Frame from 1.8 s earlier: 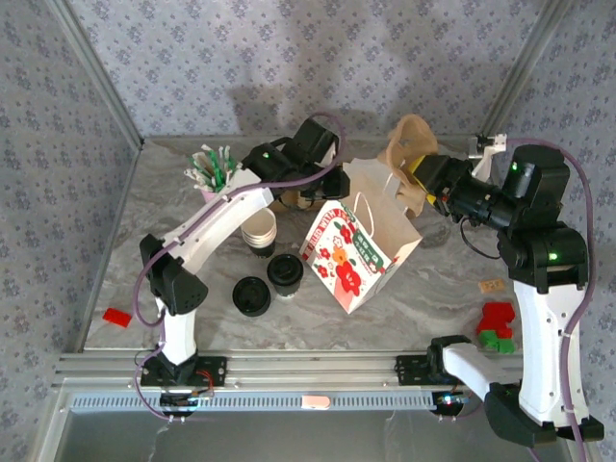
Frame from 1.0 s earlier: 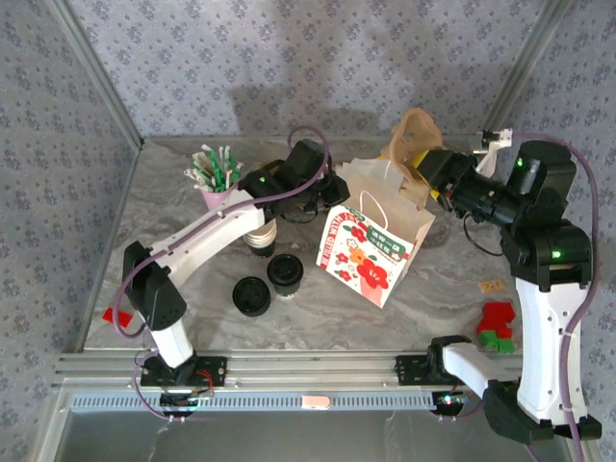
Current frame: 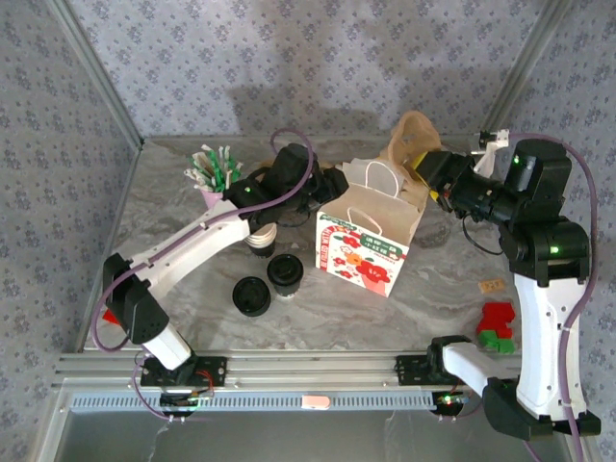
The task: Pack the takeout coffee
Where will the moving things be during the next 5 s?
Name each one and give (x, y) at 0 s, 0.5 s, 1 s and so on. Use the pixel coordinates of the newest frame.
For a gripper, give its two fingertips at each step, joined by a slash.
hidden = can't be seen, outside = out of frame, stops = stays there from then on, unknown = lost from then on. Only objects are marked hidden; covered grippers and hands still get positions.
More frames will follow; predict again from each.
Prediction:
brown pulp cup carrier: (410, 162) (392, 175) (374, 189) (374, 193) (372, 202) (369, 209) (366, 216) (364, 221) (366, 224) (368, 226) (366, 232)
robot's left gripper: (324, 193)/(341, 183) (251, 162)/(274, 153) (244, 174)/(268, 167) (241, 179)/(265, 172) (244, 181)/(267, 174) (243, 185)/(267, 178) (242, 185)/(266, 178) (241, 186)/(265, 179) stops
robot's right gripper: (414, 163)/(419, 174) (399, 179)/(408, 188) (380, 187)/(392, 195) (382, 187)/(394, 195) (377, 203)/(390, 210) (371, 206)/(384, 212) (372, 213)/(385, 218) (366, 216)/(379, 220) (375, 217)/(388, 222) (380, 220)/(393, 225) (374, 226)/(387, 231)

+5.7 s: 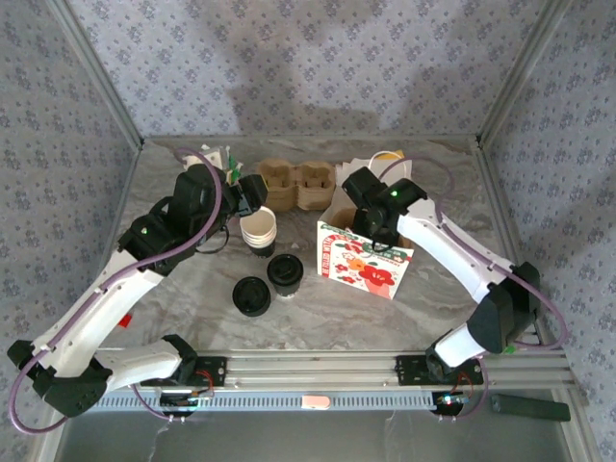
robot's right gripper: (363, 238)/(376, 241) (358, 241)/(371, 244) (358, 248)/(371, 251) (355, 248)/(371, 251) (348, 246)/(381, 252) (347, 241)/(383, 247) (348, 240)/(384, 245) (349, 237)/(385, 242) (348, 237)/(385, 241) (347, 233)/(384, 237) (347, 229)/(382, 230)

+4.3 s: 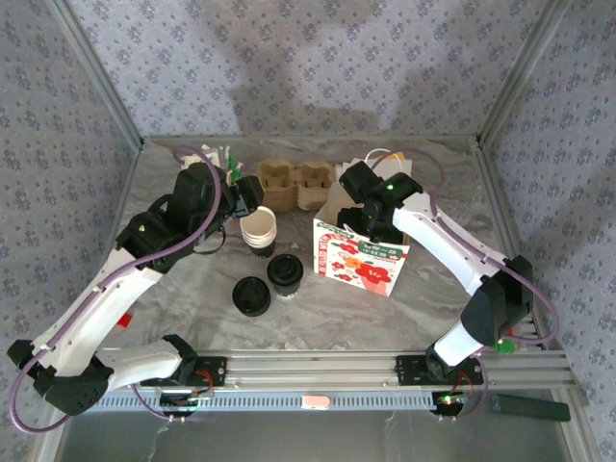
robot's right gripper: (348, 233)/(385, 238) (346, 232)/(382, 234) (348, 225)/(382, 225) (354, 219)/(374, 218) (357, 218)/(358, 218) (356, 228)/(356, 228) (357, 218)/(357, 218) (357, 222)/(357, 221) (355, 217)/(355, 216) (354, 214)/(354, 213) (352, 218)/(352, 218)

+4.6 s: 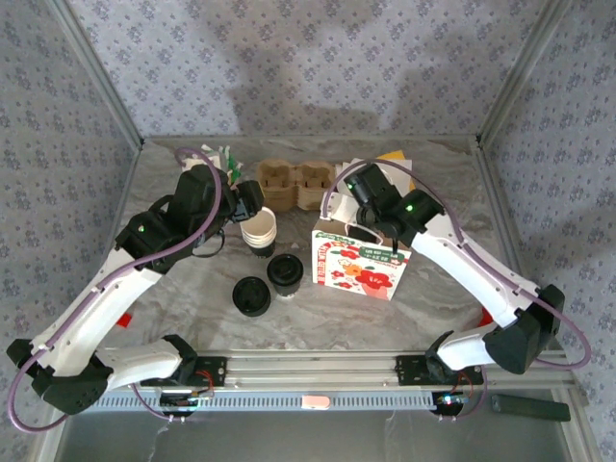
robot's right gripper: (354, 216)/(354, 215) (352, 221)/(352, 220) (356, 211)/(357, 211) (357, 217)/(357, 217) (358, 228)/(359, 228) (363, 237)/(364, 237) (362, 241)/(362, 241) (362, 245)/(362, 244) (361, 243)/(361, 243) (359, 232)/(362, 226) (351, 211)/(366, 191)

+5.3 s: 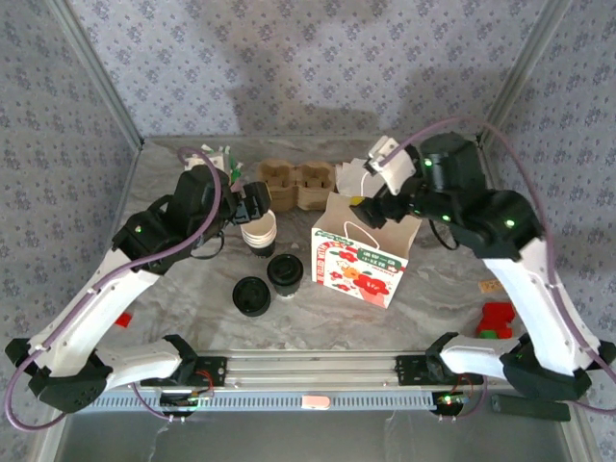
floral paper bag: (363, 251) (354, 254) (346, 257) (340, 258) (338, 259) (338, 259) (364, 240) (370, 240) (376, 240) stops
brown pulp cup carrier: hidden hidden hidden hidden (338, 272) (338, 272) (368, 254) (369, 254) (370, 254) hidden hidden
robot's left gripper: (224, 197)/(259, 190) (223, 194)/(260, 188) (224, 202)/(261, 196) (224, 206)/(261, 200) (224, 206)/(261, 200) (224, 206)/(261, 200) (229, 206)/(266, 200) (230, 204)/(267, 198) (212, 195)/(247, 187) (193, 223)/(228, 209) (149, 241)/(188, 222)
robot's right gripper: (354, 198)/(384, 163) (354, 245)/(373, 217) (358, 205)/(359, 205) (330, 215)/(350, 199) (346, 193)/(378, 169) (351, 188)/(355, 185) (381, 181)/(381, 180) (372, 182)/(398, 168) (349, 163)/(378, 143) (283, 223)/(305, 196) (274, 249)/(298, 227)

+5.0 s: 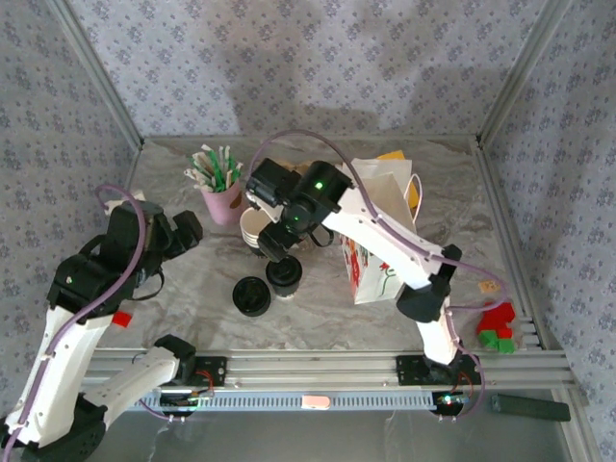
robot's right gripper: (274, 249)/(297, 227) (274, 271)/(297, 244) (293, 295)/(294, 260) (289, 292)/(283, 257) (286, 290)/(279, 256) (287, 290)/(281, 256) (287, 289)/(281, 254) (285, 286)/(279, 252) stops

